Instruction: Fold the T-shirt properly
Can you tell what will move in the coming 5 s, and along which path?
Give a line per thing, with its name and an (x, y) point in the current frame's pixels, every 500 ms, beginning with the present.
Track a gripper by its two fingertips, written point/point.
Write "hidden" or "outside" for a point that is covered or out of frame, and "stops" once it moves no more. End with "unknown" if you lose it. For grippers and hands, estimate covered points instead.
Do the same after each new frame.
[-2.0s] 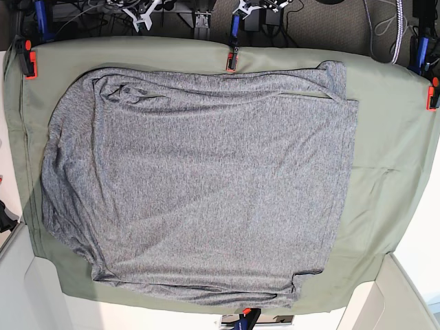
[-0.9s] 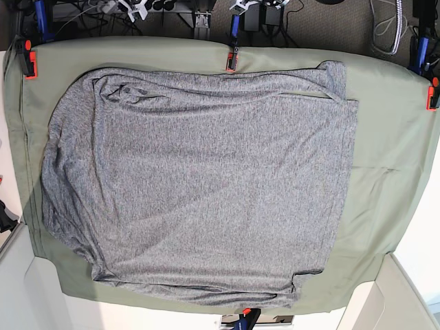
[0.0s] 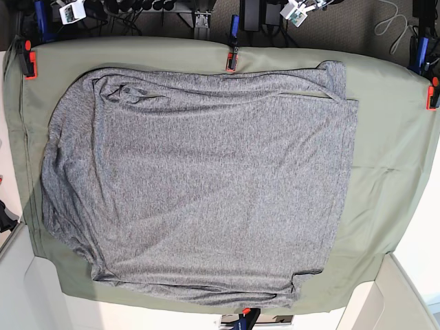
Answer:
robot's left gripper: outside (292, 19)/(273, 3) (327, 77)/(305, 61) (341, 90)/(320, 79) (365, 95)/(344, 88) (350, 83)/(330, 77) (331, 81)/(311, 73) (329, 79)/(314, 73) (329, 78)/(315, 72) (329, 75)/(327, 74) (364, 102)/(363, 102)
robot's right gripper: (110, 9)/(101, 12) (63, 65)/(46, 69) (53, 93)/(31, 95) (50, 97)/(27, 97) (49, 98)/(27, 98) (49, 102)/(27, 102) (49, 102)/(27, 102) (65, 110)/(43, 109) (68, 109)/(47, 108) (59, 106)/(58, 106) (40, 121)/(39, 121)

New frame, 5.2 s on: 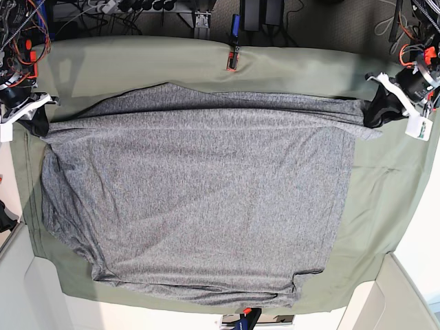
robot's left gripper: (363, 124)/(362, 123) (343, 141)/(340, 140) (355, 131)/(341, 127) (360, 114)/(347, 112) (345, 111)/(332, 108) (340, 106)/(339, 105) (360, 119)/(359, 118) (360, 119)/(359, 118) (360, 117)/(358, 117) (360, 117)/(358, 116) (357, 105)/(356, 104)
robot's right gripper: (38, 134)/(37, 134) (37, 135)/(37, 135) (38, 134)/(37, 133) (38, 133)/(38, 133) (40, 130)/(39, 130) (40, 130)/(39, 130) (37, 149)/(37, 149) (49, 142)/(35, 140) (76, 107)/(62, 105) (72, 125)/(59, 121) (63, 118)/(63, 118)

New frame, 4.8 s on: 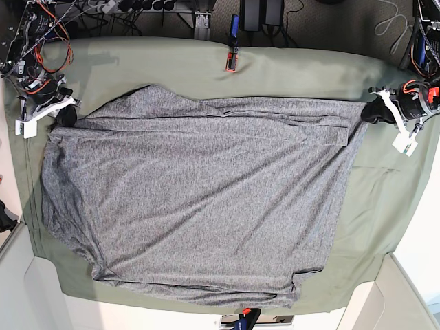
robot's left gripper: (362, 114)/(361, 114) (372, 124)/(371, 123) (378, 131)/(377, 130) (376, 130)/(364, 121) (343, 149)/(328, 137) (340, 160)/(324, 149) (333, 144)/(333, 144) (364, 149)/(363, 148) (375, 135)/(363, 128) (381, 141)/(370, 135) (380, 115)/(370, 112)
robot's right gripper: (67, 123)/(66, 123) (41, 130)/(41, 130) (66, 149)/(66, 149) (79, 128)/(74, 128) (80, 118)/(74, 118) (79, 118)/(74, 118) (79, 118)/(74, 118) (78, 119)/(73, 118) (81, 119)/(73, 118) (111, 113)/(98, 111) (111, 111)/(98, 109)

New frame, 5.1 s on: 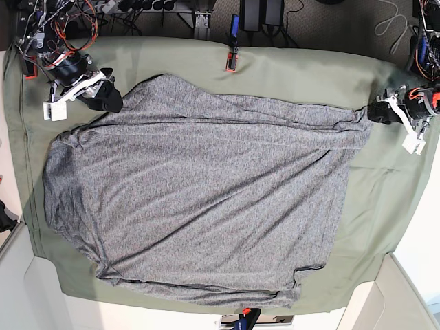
robot's left gripper: (376, 117)/(365, 114) (367, 117)/(357, 114) (376, 119)/(374, 119) (380, 123)/(378, 122) (378, 122)/(376, 121) (378, 122)/(376, 121) (378, 121)/(376, 120) (378, 121)/(376, 120) (378, 119)/(375, 118) stops
robot's right gripper: (110, 111)/(97, 110) (125, 110)/(111, 109) (116, 117)/(116, 117) (118, 121)/(117, 121) (147, 112)/(132, 110) (153, 108)/(146, 107) (142, 91)/(128, 90) (139, 111)/(125, 105) (142, 106)/(129, 101) (127, 98)/(111, 92) (156, 109)/(139, 103)

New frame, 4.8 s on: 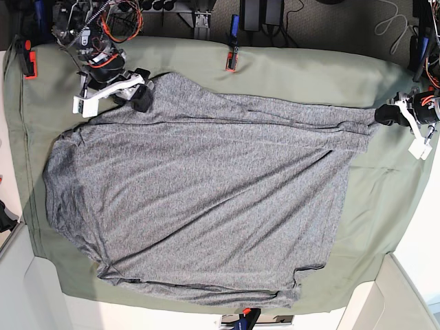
grey long-sleeved T-shirt: (200, 192) (199, 191) (201, 202) (202, 213) (202, 217) (200, 218) stops
robot's left gripper: (377, 117)/(375, 116) (379, 117)/(377, 116) (398, 128)/(396, 127) (402, 141)/(400, 140) (401, 156)/(398, 155) (366, 181)/(363, 179) (371, 201)/(368, 200) (373, 191)/(360, 185) (382, 192)/(371, 189) (370, 144)/(360, 142) (352, 142)/(342, 140)
robot's right gripper: (143, 107)/(127, 101) (151, 105)/(150, 104) (149, 150)/(148, 150) (147, 183)/(145, 183) (149, 192)/(148, 192) (149, 189)/(147, 189) (139, 190)/(138, 190) (152, 198)/(136, 196) (147, 167)/(130, 166) (95, 129)/(80, 124) (86, 136)/(72, 128)

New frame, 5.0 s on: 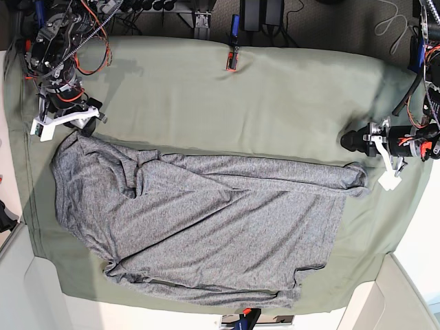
grey long-sleeved T-shirt: (200, 221) (200, 221) (200, 221) (199, 221) (199, 222) (199, 223) (202, 218) (221, 187) (224, 157) (230, 150) (236, 148)
robot's left gripper: (352, 142)/(342, 140) (355, 163)/(345, 163) (344, 168)/(333, 167) (338, 186)/(326, 186) (324, 184)/(312, 184) (323, 188)/(321, 188) (344, 182)/(342, 182) (376, 135)/(375, 135) (389, 90)/(387, 89) (387, 93)/(386, 92) (397, 100)/(383, 94)
robot's right gripper: (86, 136)/(72, 128) (78, 139)/(65, 130) (78, 139)/(65, 130) (80, 142)/(67, 133) (85, 153)/(73, 144) (79, 148)/(78, 147) (76, 138)/(75, 137) (70, 92)/(69, 92) (49, 60)/(48, 60) (44, 64)/(40, 63) (71, 73)/(66, 73)

